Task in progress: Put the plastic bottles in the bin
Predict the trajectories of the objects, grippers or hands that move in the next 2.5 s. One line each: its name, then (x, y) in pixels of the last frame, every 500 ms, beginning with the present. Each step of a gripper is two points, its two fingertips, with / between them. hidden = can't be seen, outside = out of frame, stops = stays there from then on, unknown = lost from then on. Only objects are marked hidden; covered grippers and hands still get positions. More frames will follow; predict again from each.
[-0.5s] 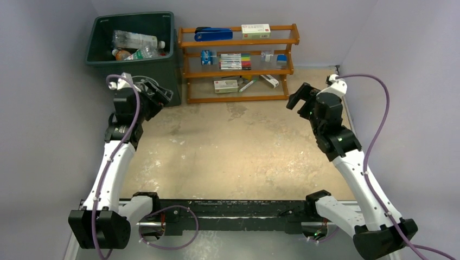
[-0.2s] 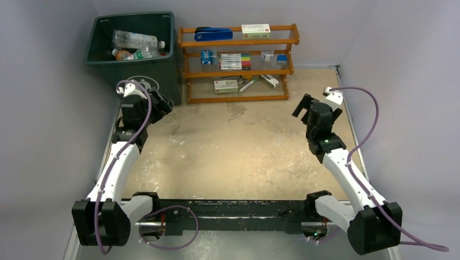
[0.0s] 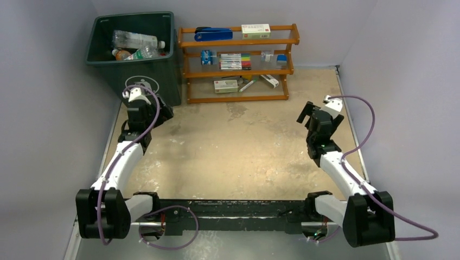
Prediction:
robot's left gripper: (154, 117)/(171, 109) (149, 129)/(167, 123) (143, 129)/(161, 123) (140, 126)/(157, 119) (139, 130)/(157, 123) (141, 127)/(159, 120)
robot's right gripper: (306, 112)/(326, 120) (311, 111)/(332, 117) (314, 108)/(334, 115) (312, 107)/(332, 112) stops

